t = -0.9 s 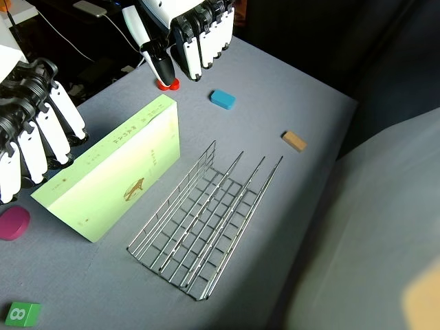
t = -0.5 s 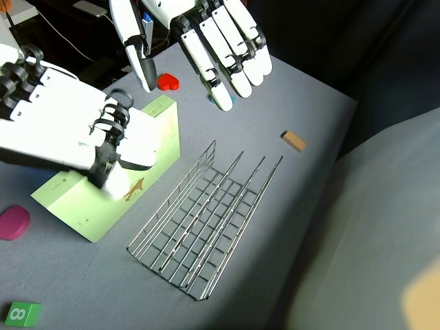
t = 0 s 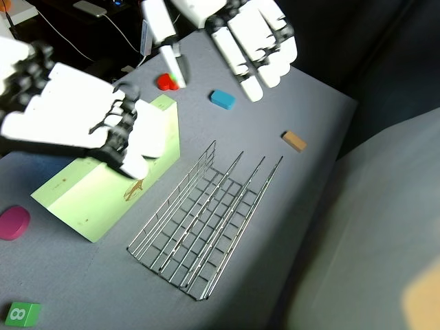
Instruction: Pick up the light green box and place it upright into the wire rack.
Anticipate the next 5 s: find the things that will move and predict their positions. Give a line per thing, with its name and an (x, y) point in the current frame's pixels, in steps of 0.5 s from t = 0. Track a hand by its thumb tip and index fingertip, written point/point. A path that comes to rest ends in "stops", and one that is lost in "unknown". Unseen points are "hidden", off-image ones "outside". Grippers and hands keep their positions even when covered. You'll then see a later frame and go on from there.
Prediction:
light green box: (115, 167) (115, 167) (115, 167) (115, 167) (115, 165) (112, 160) (110, 150) (134, 144) (178, 145) (183, 157) (187, 173)
left white robot hand: (89, 113)/(157, 120) (93, 124)/(148, 148) (101, 129)/(159, 148) (109, 134)/(169, 148) (113, 135)/(171, 146) (111, 129)/(160, 138) (110, 115)/(153, 125) (131, 82)/(183, 84) (177, 86)/(227, 87) (184, 106)/(231, 108) (188, 131)/(232, 134)
right white robot hand: (183, 85)/(256, 98) (211, 78)/(280, 87) (215, 75)/(283, 84) (220, 71)/(285, 81) (221, 69)/(286, 79) (220, 69)/(284, 79) (221, 66)/(287, 75) (223, 66)/(287, 75) stops

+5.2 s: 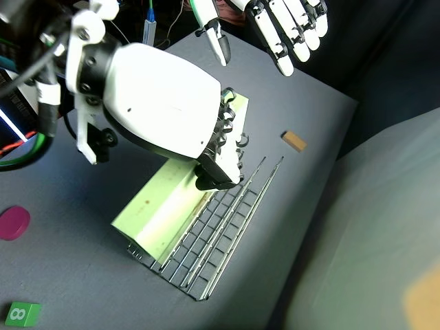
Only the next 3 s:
light green box: (188, 180) (186, 185) (184, 190) (185, 192) stops
left white robot hand: (189, 143)/(232, 146) (186, 152)/(230, 155) (183, 162)/(227, 163) (182, 158)/(235, 165) (180, 151)/(246, 165) (127, 141)/(192, 141) (86, 134)/(125, 148)
right white robot hand: (225, 64)/(289, 74) (225, 64)/(288, 74) (225, 64)/(288, 74) (211, 69)/(276, 82) (195, 76)/(261, 92) (186, 77)/(254, 95) (179, 80)/(229, 93)

